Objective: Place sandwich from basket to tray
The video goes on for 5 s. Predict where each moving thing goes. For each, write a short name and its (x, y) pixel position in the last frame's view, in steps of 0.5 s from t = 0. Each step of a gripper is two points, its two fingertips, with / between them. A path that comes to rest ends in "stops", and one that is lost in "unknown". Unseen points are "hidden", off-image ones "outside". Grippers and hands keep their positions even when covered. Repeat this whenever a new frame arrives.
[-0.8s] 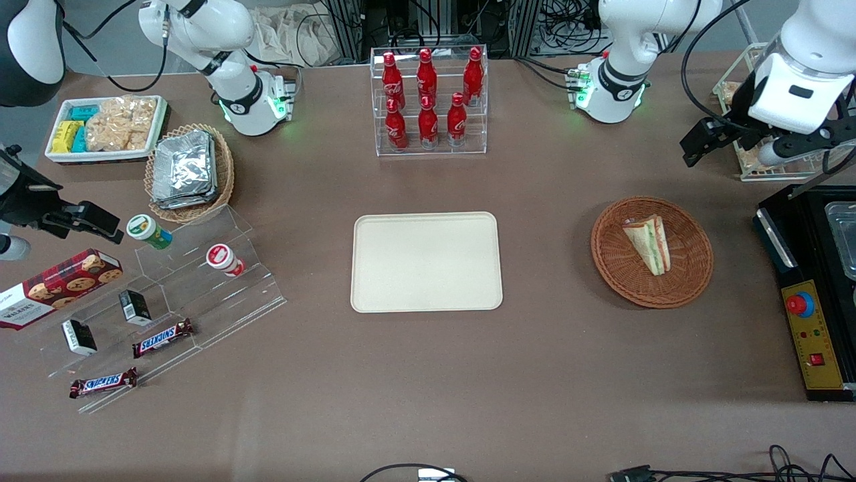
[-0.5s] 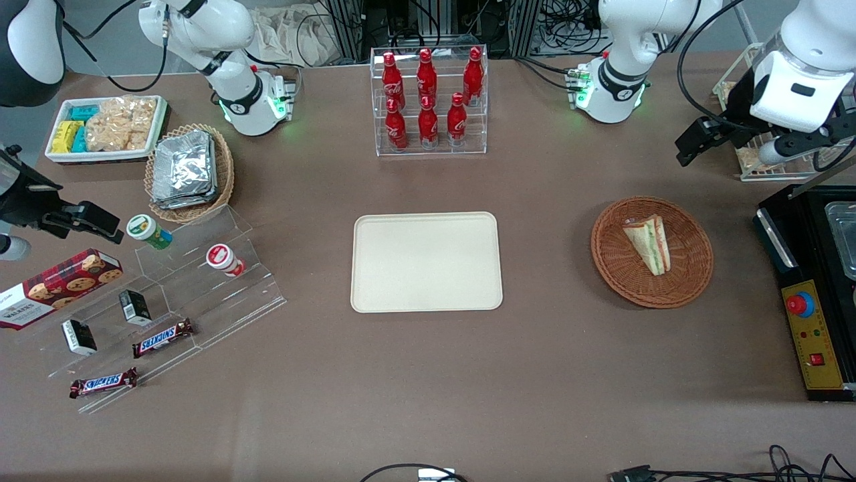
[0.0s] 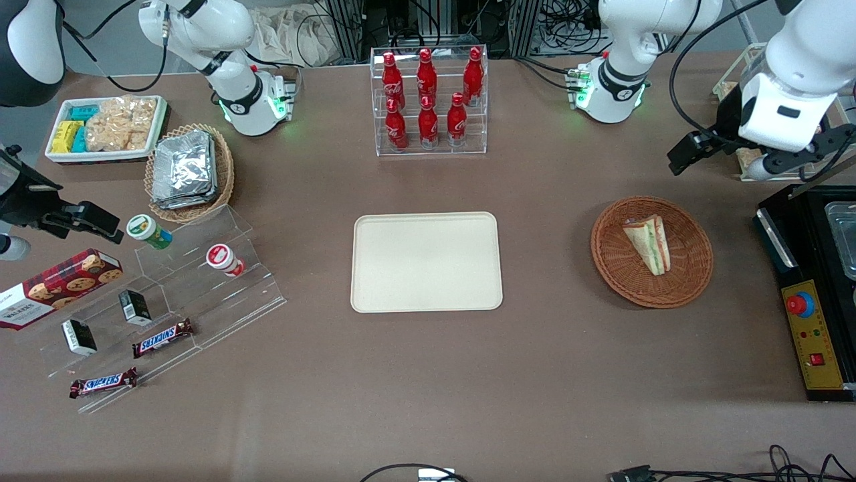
wrapped triangular sandwich: (649, 244) (649, 244) (649, 244) (649, 244) (650, 244) (655, 239) (679, 210) (704, 181) (643, 193) (561, 215) (518, 244)
gripper: (676, 170)/(723, 150) (670, 195)/(708, 174) (642, 220)/(675, 203) (642, 234)/(673, 218) (638, 241)/(665, 228) (650, 236)/(658, 232) (701, 193)/(708, 190) (721, 158)/(730, 157) (610, 156)/(619, 156) (542, 177)/(550, 177) (516, 221)/(523, 221)

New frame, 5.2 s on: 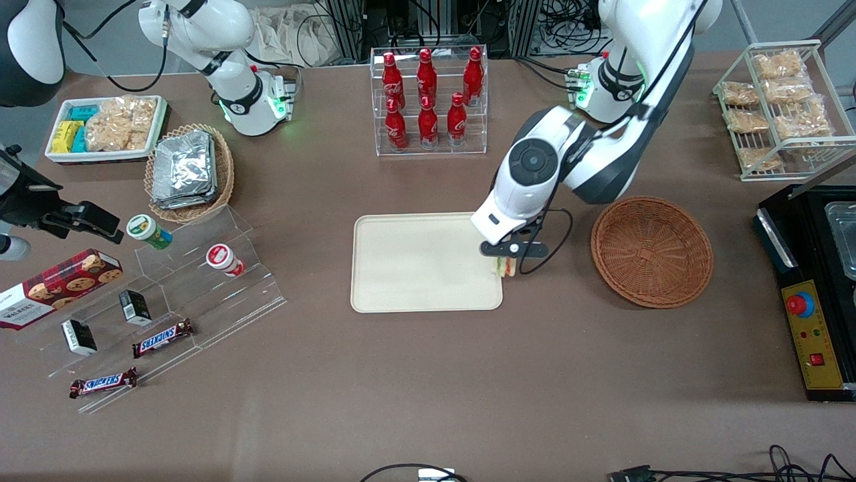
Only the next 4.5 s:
wrapped triangular sandwich: (506, 256) (480, 256) stops
gripper: (501, 234)/(508, 234) (476, 240)/(482, 240) (473, 244)/(484, 244) (463, 246)/(498, 244) (497, 238)/(538, 229) (579, 231)/(627, 213) (682, 210)/(735, 198) (693, 188)/(742, 176) (704, 180)/(753, 167) (708, 178)/(759, 165)

